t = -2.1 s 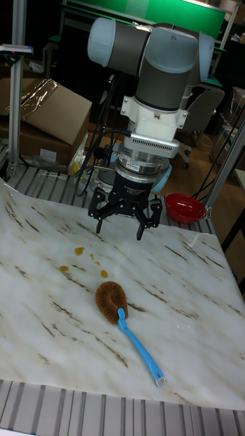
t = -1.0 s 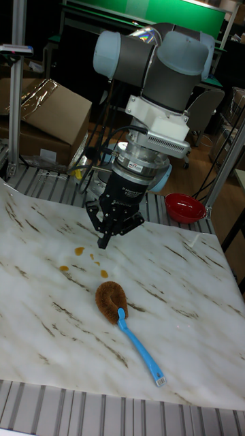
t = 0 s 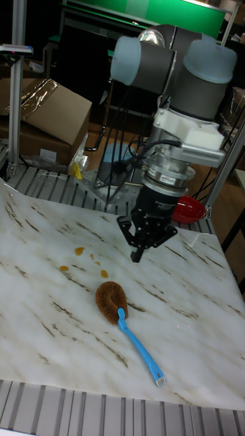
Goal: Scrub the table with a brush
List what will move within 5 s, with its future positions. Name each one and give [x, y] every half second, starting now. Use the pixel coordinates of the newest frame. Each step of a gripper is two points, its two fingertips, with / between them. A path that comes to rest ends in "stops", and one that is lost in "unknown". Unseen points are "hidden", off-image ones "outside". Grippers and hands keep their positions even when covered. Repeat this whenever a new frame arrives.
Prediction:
black two-finger gripper: [134, 261]/[137, 262] [151, 275]/[154, 276] [165, 287]/[168, 287] [161, 284]/[173, 282] [157, 294]/[173, 291] [154, 315]/[169, 310] [147, 330]/[162, 325] [140, 345]/[155, 339] [136, 354]/[151, 347] [135, 356]/[148, 351] [136, 354]/[144, 351]

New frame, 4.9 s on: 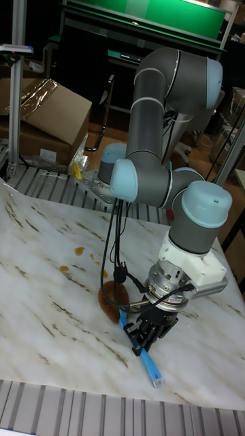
brown scrub brush with blue handle: [128, 331] [121, 321] [114, 308] [111, 297] [113, 291] [105, 281] [113, 283] [116, 289] [112, 289] [108, 287] [106, 284]
black two-finger gripper: [137, 356]/[146, 352] [130, 345]/[138, 342] [122, 330]/[131, 328] [118, 317]/[127, 315] [116, 311]/[126, 310] [106, 299]/[116, 299] [113, 300]/[123, 300] [116, 304]/[126, 305] [112, 306]/[121, 307] [108, 303]/[118, 304] [105, 300]/[115, 301]

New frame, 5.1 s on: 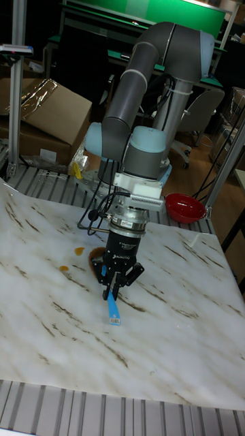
brown scrub brush with blue handle: [105, 283] [111, 279] [101, 273] [98, 271] [105, 276] [119, 286] [126, 295] [119, 292] [112, 289] [107, 287] [102, 285]
black two-finger gripper: [105, 300]/[115, 300] [111, 294]/[121, 295] [101, 288]/[111, 289] [98, 286]/[108, 287] [105, 291]/[115, 291] [120, 302]/[129, 302] [126, 310]/[136, 310] [119, 307]/[129, 308] [113, 305]/[122, 305] [109, 303]/[118, 303] [105, 301]/[114, 301]

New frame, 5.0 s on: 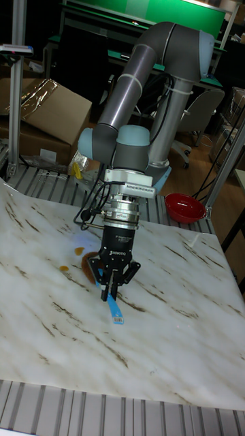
brown scrub brush with blue handle: [102, 285] [115, 285] [123, 283] [113, 277] [104, 271] [102, 272] [100, 272] [98, 272] [96, 267] [94, 261] [93, 257]
black two-finger gripper: [105, 301]/[114, 301] [116, 299]/[126, 299] [124, 297]/[133, 297] [114, 292]/[123, 292] [104, 287]/[114, 287] [103, 287]/[112, 287] [101, 287]/[111, 287] [100, 287]/[109, 287] [96, 281]/[105, 282] [92, 276]/[101, 277] [89, 273]/[98, 274]

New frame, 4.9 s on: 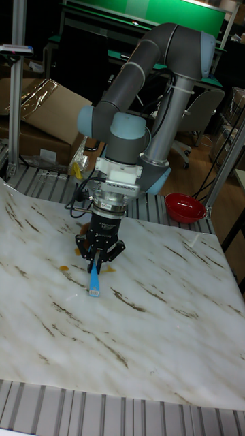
brown scrub brush with blue handle: [93, 257] [93, 257] [92, 257] [93, 258] [94, 260] [94, 261] [90, 261] [86, 261] [87, 260] [91, 258] [94, 257]
black two-finger gripper: [89, 273]/[98, 274] [90, 273]/[98, 273] [90, 273]/[99, 273] [93, 273]/[102, 274] [95, 274]/[104, 274] [95, 275]/[105, 274] [92, 275]/[101, 275] [89, 276]/[98, 275] [89, 275]/[98, 274] [92, 273]/[101, 273] [94, 272]/[104, 271]

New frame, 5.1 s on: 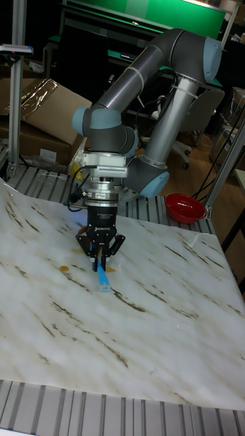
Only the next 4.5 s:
brown scrub brush with blue handle: [95, 256] [91, 258] [88, 259] [85, 261] [93, 260] [102, 263] [113, 270] [118, 274] [119, 276] [119, 278]
black two-finger gripper: [95, 271]/[104, 271] [92, 273]/[101, 273] [89, 275]/[98, 274] [86, 277]/[95, 276] [94, 276]/[102, 275] [101, 278]/[110, 278] [113, 285]/[122, 285] [117, 290]/[126, 290] [117, 292]/[126, 293] [117, 295]/[126, 295]

